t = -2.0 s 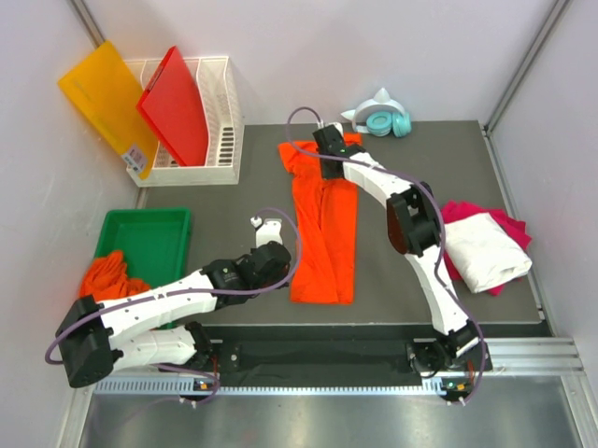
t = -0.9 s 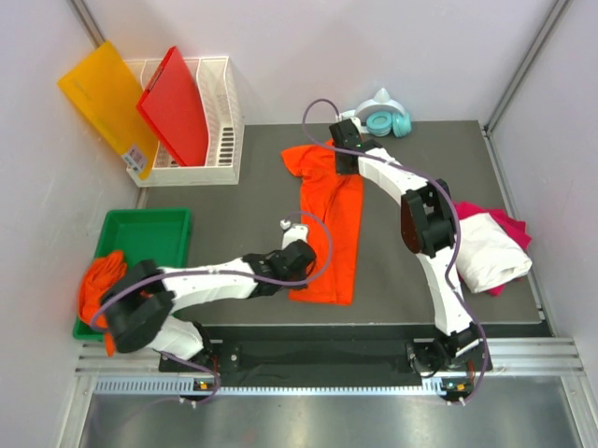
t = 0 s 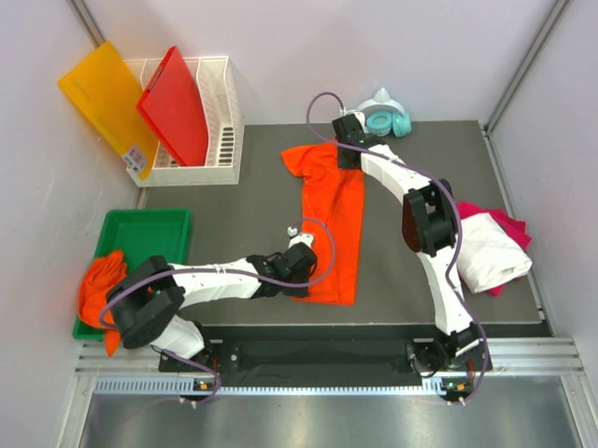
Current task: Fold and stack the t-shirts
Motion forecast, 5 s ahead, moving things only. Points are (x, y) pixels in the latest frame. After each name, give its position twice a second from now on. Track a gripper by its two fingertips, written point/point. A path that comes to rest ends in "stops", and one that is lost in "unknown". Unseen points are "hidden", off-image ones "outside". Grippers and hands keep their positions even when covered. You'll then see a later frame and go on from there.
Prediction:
robot's left gripper: (306, 290)/(307, 290) (304, 293)/(305, 294) (303, 295)/(303, 295) (299, 298)/(299, 298) (294, 302)/(294, 302) (294, 302)/(294, 302) (294, 302)/(295, 302) (307, 259)/(308, 259) (319, 278)/(319, 278) stops
robot's right gripper: (348, 166)/(348, 166) (359, 175)/(359, 175) (343, 152)/(351, 152) (337, 153)/(344, 153) (333, 162)/(339, 162) (353, 172)/(356, 172) (362, 175)/(366, 175) (344, 114)/(353, 115) (340, 155)/(346, 156) (341, 161)/(347, 161) (351, 166)/(355, 167)

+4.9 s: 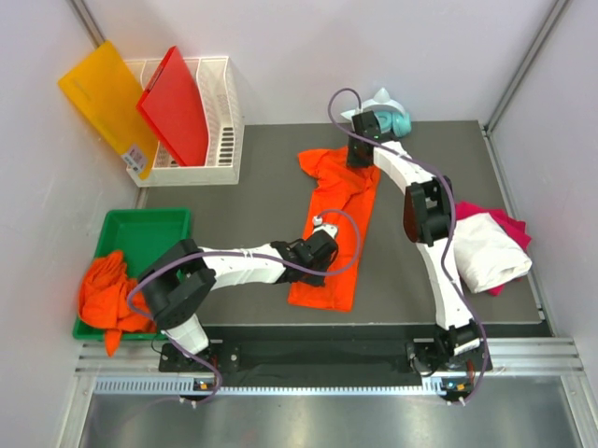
robot's left gripper: (321, 280)/(321, 280) (321, 280)/(321, 280) (321, 280)/(321, 280) (320, 279)/(320, 279) (316, 247)/(318, 247) (293, 217)/(293, 217) (316, 199)/(317, 199) (310, 214)/(310, 214) (310, 223)/(310, 223) (311, 236)/(311, 236) (306, 244)/(306, 244)
robot's right gripper: (348, 165)/(353, 166) (360, 168)/(364, 168) (370, 163)/(374, 163) (380, 170)/(384, 171) (369, 130)/(377, 132) (368, 173)/(374, 174) (375, 176)/(382, 176) (375, 189)/(381, 190) (368, 185)/(374, 186) (359, 178)/(366, 179) (351, 175)/(358, 176)

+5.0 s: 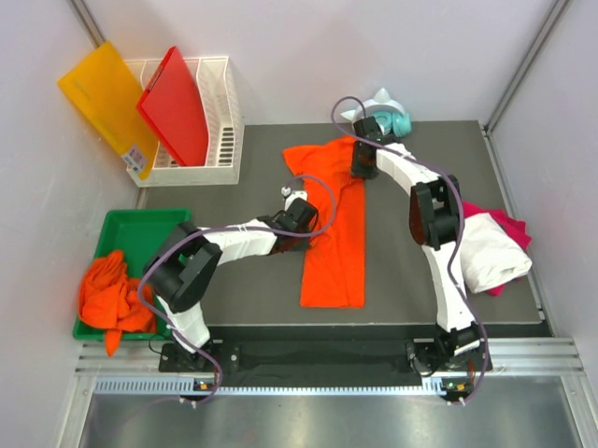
robot's left gripper: (302, 244)/(302, 244) (289, 236)/(289, 236) (292, 282)/(298, 283) (296, 298)/(303, 299) (297, 299)/(304, 300) (298, 299)/(304, 300) (299, 295)/(306, 296) (301, 291)/(309, 292) (294, 297)/(303, 298) (300, 297)/(306, 297) (303, 299)/(303, 299)
robot's right gripper: (354, 177)/(362, 178) (379, 171)/(390, 173) (357, 260)/(373, 259) (352, 287)/(369, 286) (348, 291)/(365, 289) (347, 296)/(360, 295) (350, 301)/(366, 301) (357, 304)/(373, 304) stops

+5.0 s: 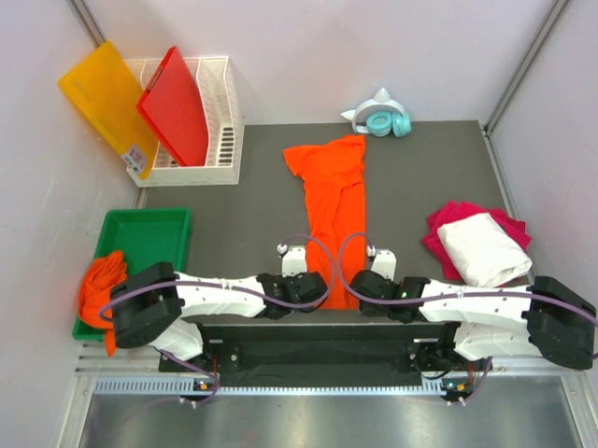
orange t-shirt: (332, 219) (332, 219) (332, 219) (332, 225) (331, 220) (330, 215) (329, 210) (330, 207) (330, 203) stops
robot's left gripper: (303, 299)/(303, 299) (304, 300)/(304, 300) (304, 300)/(304, 300) (304, 306)/(304, 306) (303, 322)/(303, 322) (304, 295)/(304, 295) (295, 258)/(295, 258) (294, 216)/(294, 216) (295, 200)/(295, 200) stops
robot's right gripper: (360, 304)/(371, 304) (356, 302)/(370, 302) (357, 300)/(359, 299) (360, 305)/(360, 305) (368, 318)/(368, 318) (372, 289)/(372, 289) (372, 245)/(372, 245) (366, 208)/(366, 208) (363, 197)/(363, 197) (365, 199)/(365, 199) (361, 193)/(361, 193)

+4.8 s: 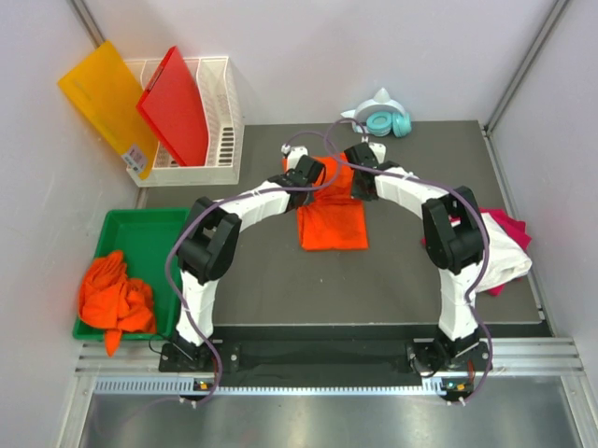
robot's left gripper: (299, 198)/(299, 198) (298, 187)/(299, 187) (290, 183)/(302, 181) (290, 191)/(299, 189) (310, 195)/(314, 195) (306, 184)/(309, 183) (292, 185)/(297, 184) (294, 212)/(304, 211) (279, 235)/(290, 234) (275, 232)/(298, 231) (283, 238)/(307, 239)
robot's right gripper: (362, 197)/(362, 197) (360, 186)/(361, 187) (356, 183)/(369, 185) (349, 199)/(355, 200) (345, 189)/(346, 189) (344, 182)/(346, 182) (355, 173)/(359, 173) (354, 211)/(371, 211) (378, 215)/(394, 216) (374, 221)/(388, 220) (370, 226)/(384, 225)

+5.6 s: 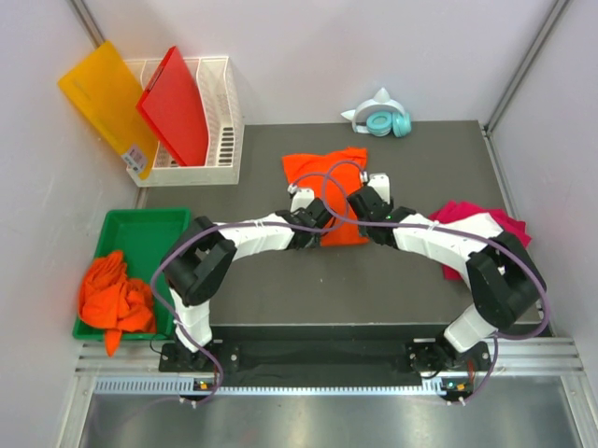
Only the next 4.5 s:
orange t-shirt: (329, 196) (329, 196) (328, 197) (327, 197) (327, 198) (321, 209) (318, 232) (319, 255) (318, 251) (317, 239)
robot's left gripper: (290, 241)/(309, 241) (301, 243)/(307, 242) (300, 244)/(305, 243) (300, 244)/(305, 243) (302, 244)/(303, 244) (302, 261)/(302, 261) (302, 287)/(302, 287) (289, 304)/(289, 304) (283, 295)/(283, 295) (281, 264)/(281, 264)
robot's right gripper: (369, 226)/(383, 225) (372, 231)/(386, 231) (366, 241)/(385, 241) (361, 240)/(379, 240) (363, 240)/(363, 240) (361, 253)/(361, 253) (351, 286)/(351, 286) (364, 309)/(364, 309) (362, 294)/(362, 294) (365, 250)/(365, 250)

